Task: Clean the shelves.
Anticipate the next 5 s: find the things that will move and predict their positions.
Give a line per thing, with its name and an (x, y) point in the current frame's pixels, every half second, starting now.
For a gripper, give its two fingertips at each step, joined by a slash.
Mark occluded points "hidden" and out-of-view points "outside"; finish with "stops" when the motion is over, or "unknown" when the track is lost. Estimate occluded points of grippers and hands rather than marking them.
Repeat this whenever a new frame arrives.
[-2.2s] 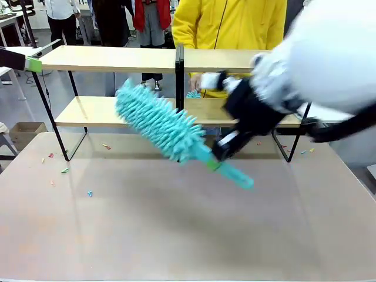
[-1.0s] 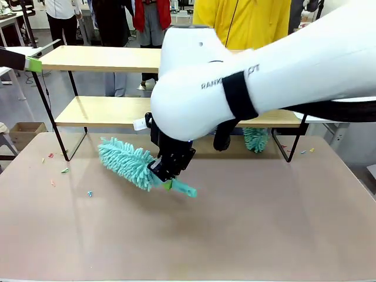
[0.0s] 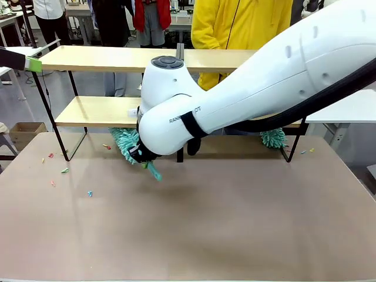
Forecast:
teal microfiber duster: (133, 148) (124, 151) (116, 160) (112, 181) (114, 161) (153, 151) (200, 147) (246, 136) (289, 101) (332, 66) hidden
teal microfiber duster: (271, 130) (273, 128) (257, 131) (229, 133) (253, 132) hidden hidden hidden hidden hidden hidden
small red scrap: (108, 147) hidden hidden hidden (79, 202) stops
small yellow scrap: (105, 145) (104, 145) hidden hidden hidden hidden hidden (115, 229) stops
small blue scrap: (90, 194) (90, 194) (90, 194) (86, 201) stops
right gripper: (144, 168)/(149, 165) (138, 174)/(143, 170) (139, 180)/(142, 175) (155, 192)/(156, 185) (164, 182)/(165, 176) (204, 182)/(205, 174) (253, 184)/(255, 176) (293, 187)/(294, 178) outside outside outside

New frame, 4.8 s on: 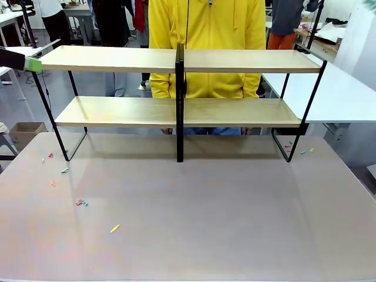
teal microfiber duster: hidden hidden hidden hidden hidden (275, 192) (267, 203) (260, 214) (254, 219) stops
left gripper: (41, 66)/(39, 69) (41, 66)/(39, 69) (41, 66)/(39, 69) (46, 78)/(43, 84) (57, 108)/(55, 123) (69, 139)/(66, 162) (73, 142)/(69, 165) (78, 146)/(72, 167) stops
right gripper: outside outside outside outside outside (355, 215)/(354, 206) (340, 217)/(337, 209) (326, 220)/(320, 213) (322, 188)/(319, 178) (337, 165)/(325, 172) (337, 164)/(325, 173)

